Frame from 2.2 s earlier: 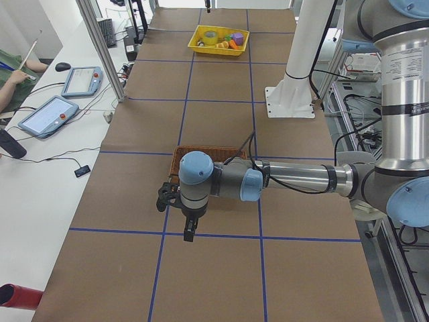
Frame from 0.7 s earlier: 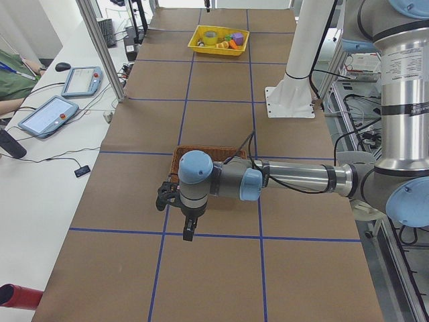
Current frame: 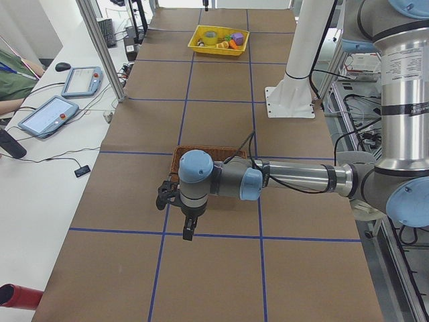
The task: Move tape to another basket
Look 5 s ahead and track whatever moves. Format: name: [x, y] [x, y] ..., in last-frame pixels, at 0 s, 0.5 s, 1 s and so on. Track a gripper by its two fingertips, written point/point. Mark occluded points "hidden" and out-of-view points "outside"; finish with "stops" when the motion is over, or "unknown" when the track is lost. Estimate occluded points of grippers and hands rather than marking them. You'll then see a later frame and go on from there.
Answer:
robot's left gripper: [189, 236]/[196, 212] [189, 236]/[196, 212] [190, 237]/[196, 213] [187, 235]/[194, 211] [186, 233]/[193, 210] [185, 233]/[193, 210] [184, 232]/[192, 209] [184, 232]/[191, 209] [182, 231]/[190, 208] stops
robot's right gripper: [207, 14]/[205, 9] [207, 14]/[204, 9] [206, 16]/[203, 11] [205, 24]/[201, 19] [204, 32]/[200, 27] [203, 35]/[198, 30] [205, 34]/[200, 29] [208, 35]/[203, 30] [210, 37]/[205, 33] [211, 38]/[206, 35] [208, 37]/[207, 36]

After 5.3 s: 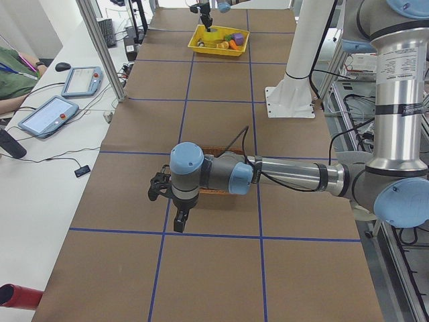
yellow tape roll: [210, 34] [205, 30] [202, 29] [205, 39] [208, 48] [217, 45] [226, 41] [231, 40] [234, 40] [235, 40] [233, 43]
robot's left gripper: [181, 229]/[189, 206] [174, 220]/[184, 198] [168, 189]/[176, 169] [163, 153]/[166, 133] [176, 110]/[173, 90] [202, 80]/[199, 61] [219, 59]/[216, 40] [229, 46]/[225, 28] [230, 46]/[226, 28] [230, 41]/[227, 31] [233, 37]/[232, 33]
robot's right gripper: [209, 35]/[208, 34] [207, 31]/[205, 30] [197, 29]/[196, 29] [197, 41]/[196, 42] [209, 53]/[208, 54] [222, 54]/[222, 57] [226, 49]/[227, 52] [228, 48]/[228, 51] [231, 48]/[231, 51] [232, 48]/[232, 52] [229, 42]/[232, 53]

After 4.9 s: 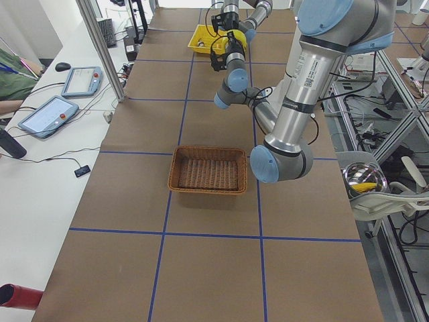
yellow tape roll: [237, 40] [222, 54] [207, 67] [200, 106] [193, 145] [201, 159] [205, 167] stops
robot's left gripper: [232, 37]/[231, 33] [232, 39]/[231, 35] [209, 60]/[209, 56] [191, 106]/[191, 102] [196, 141]/[197, 136] [204, 156]/[204, 152] [207, 161]/[208, 157] [202, 168]/[206, 154] [197, 170]/[202, 155] [189, 188]/[196, 170] [185, 215]/[194, 194]
robot's right gripper: [230, 43]/[232, 53] [229, 42]/[231, 54] [211, 40]/[211, 49] [187, 32]/[188, 35] [184, 27]/[182, 25] [187, 26]/[185, 23] [188, 26]/[186, 23] [188, 25]/[187, 22] [192, 20]/[189, 15] [204, 16]/[201, 11] [206, 14]/[204, 9]

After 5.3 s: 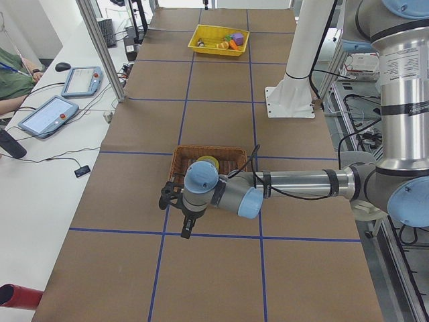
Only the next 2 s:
robot's left gripper: [187, 236]/[194, 213] [191, 246]/[196, 222] [189, 236]/[194, 212] [193, 236]/[197, 212] [194, 236]/[198, 212]

